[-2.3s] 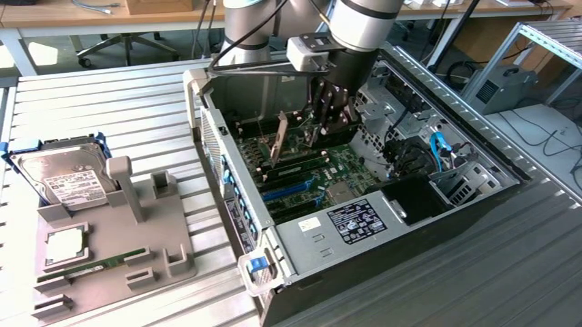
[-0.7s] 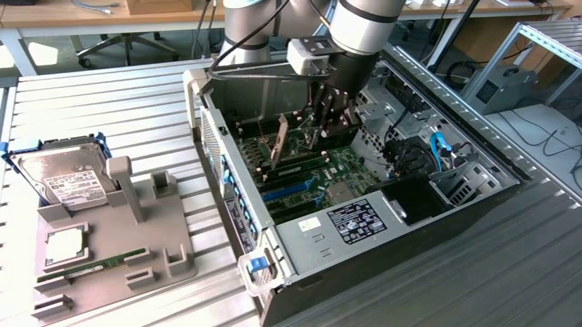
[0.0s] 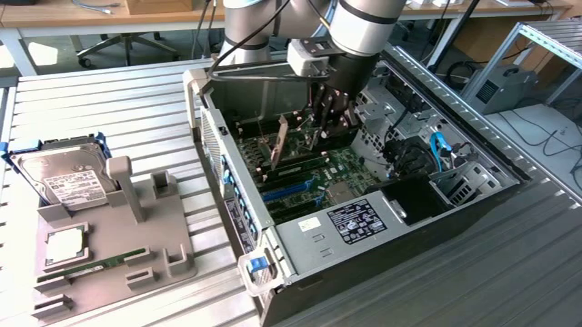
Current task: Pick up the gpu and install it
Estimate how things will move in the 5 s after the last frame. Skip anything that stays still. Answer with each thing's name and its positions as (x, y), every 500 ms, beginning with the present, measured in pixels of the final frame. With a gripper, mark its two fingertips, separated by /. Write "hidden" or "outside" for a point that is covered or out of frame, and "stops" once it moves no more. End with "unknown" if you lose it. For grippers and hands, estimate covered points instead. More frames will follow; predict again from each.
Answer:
black graphics card with metal bracket: (316, 141) (315, 142) (315, 143) (316, 144) (316, 145) (317, 146) (317, 147) (318, 149) stops
gripper: (315, 135)/(320, 142) (315, 136)/(319, 143) (315, 137)/(320, 145) (316, 139)/(320, 146) (316, 140)/(321, 147) (317, 141)/(322, 149) (318, 142)/(322, 150) (319, 144)/(323, 151) stops

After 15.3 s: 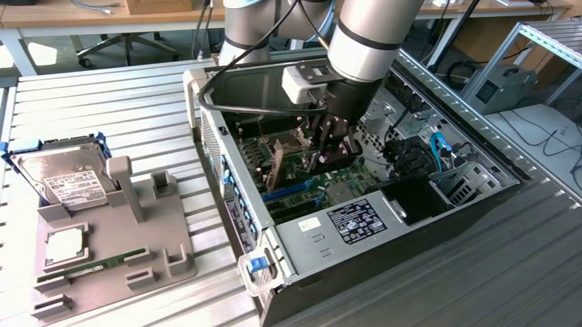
black graphics card with metal bracket: (312, 163) (311, 163) (310, 163) (309, 163) (304, 166) (292, 171) (287, 172) (283, 174) stops
gripper: (313, 157)/(318, 165) (313, 159)/(317, 167) (311, 158)/(316, 166) (310, 157)/(314, 164) (315, 156)/(320, 164) (294, 168)/(298, 176) (287, 170)/(291, 178) (281, 171)/(285, 179) stops

